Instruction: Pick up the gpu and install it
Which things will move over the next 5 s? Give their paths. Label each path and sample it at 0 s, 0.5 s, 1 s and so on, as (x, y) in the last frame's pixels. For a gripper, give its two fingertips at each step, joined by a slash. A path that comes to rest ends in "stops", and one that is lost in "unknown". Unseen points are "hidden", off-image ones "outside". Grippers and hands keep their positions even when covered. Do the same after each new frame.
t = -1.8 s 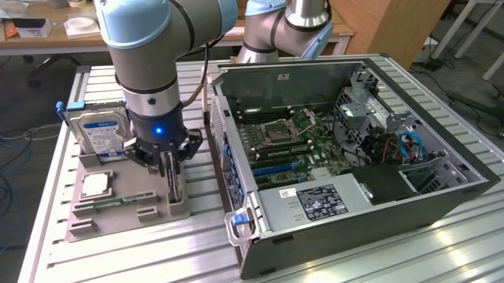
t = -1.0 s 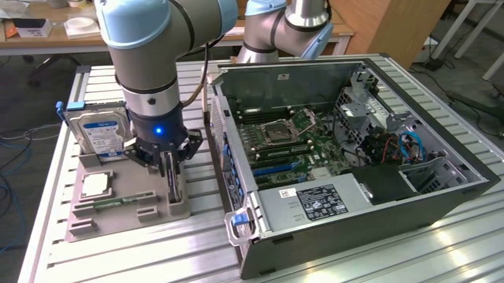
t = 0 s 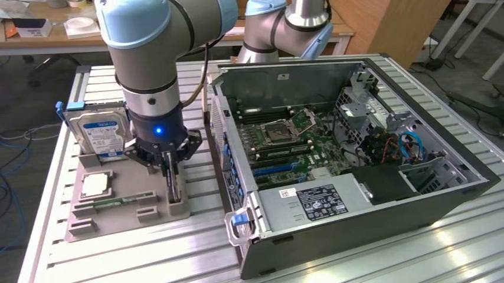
graphics card: (171, 171) (171, 170) (171, 170) (171, 170) (171, 168) (170, 166) (170, 164) (169, 161) (168, 158) (167, 155) (167, 152)
gripper: (175, 173)/(167, 175) (175, 173)/(167, 175) (175, 173)/(167, 175) (175, 172)/(166, 174) (175, 171)/(166, 173) (175, 169)/(166, 171) (174, 167)/(165, 168) (174, 163)/(164, 165) (173, 161)/(164, 163) (173, 159)/(163, 160) (172, 156)/(163, 157)

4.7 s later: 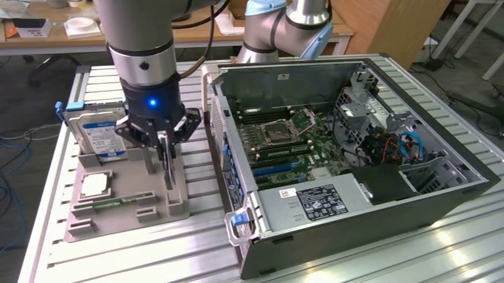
graphics card: (167, 153) (166, 150) (166, 147) (165, 144) (164, 140) (163, 136) (162, 131) (162, 128) (161, 124) (160, 120) (159, 116)
gripper: (172, 158)/(163, 159) (172, 155)/(162, 156) (171, 152)/(162, 153) (171, 149)/(161, 150) (170, 145)/(160, 147) (170, 142)/(159, 143) (169, 138)/(159, 140) (168, 135)/(158, 136) (168, 131)/(157, 133) (167, 127)/(156, 129) (166, 123)/(155, 124)

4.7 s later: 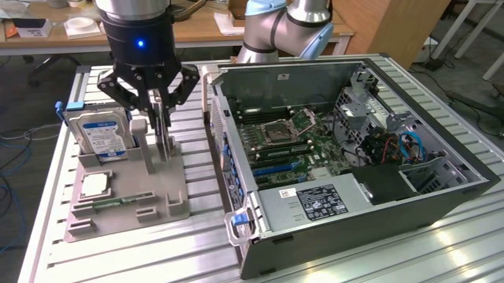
graphics card: (160, 119) (159, 114) (158, 109) (157, 105) (156, 101) (154, 93) (153, 89) (153, 88) (154, 88) (160, 88) (166, 87)
gripper: (167, 126)/(156, 127) (166, 121)/(155, 122) (165, 116)/(154, 117) (164, 111)/(153, 113) (163, 107)/(152, 108) (162, 100)/(150, 101) (162, 96)/(149, 98) (161, 96)/(149, 98) (163, 96)/(151, 97) (168, 96)/(156, 97) (173, 95)/(161, 96)

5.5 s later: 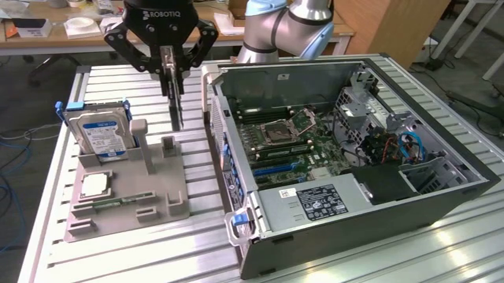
graphics card: (172, 86) (179, 86) (186, 85) (192, 85) (198, 84) (202, 84) (206, 84) (211, 83) (215, 83) (221, 83) (226, 82)
gripper: (179, 95)/(167, 96) (185, 94)/(174, 95) (191, 94)/(180, 95) (197, 93)/(186, 94) (202, 93)/(191, 94) (206, 92)/(194, 93) (209, 92)/(198, 93) (214, 91)/(203, 93) (218, 91)/(207, 92) (222, 91)/(212, 92) (227, 90)/(216, 91)

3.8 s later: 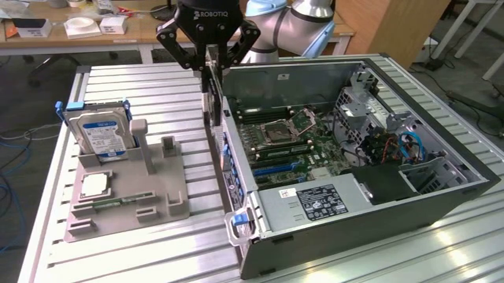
graphics card: (213, 83) (219, 83) (224, 83) (229, 82) (234, 82) (239, 82) (243, 82) (247, 81) (251, 81) (256, 81) (261, 80)
gripper: (216, 91)/(205, 92) (221, 91)/(210, 92) (225, 90)/(214, 92) (230, 90)/(219, 91) (234, 90)/(224, 91) (239, 89)/(228, 90) (243, 89)/(232, 90) (247, 88)/(236, 89) (251, 88)/(241, 89) (255, 88)/(245, 89) (259, 87)/(249, 88)

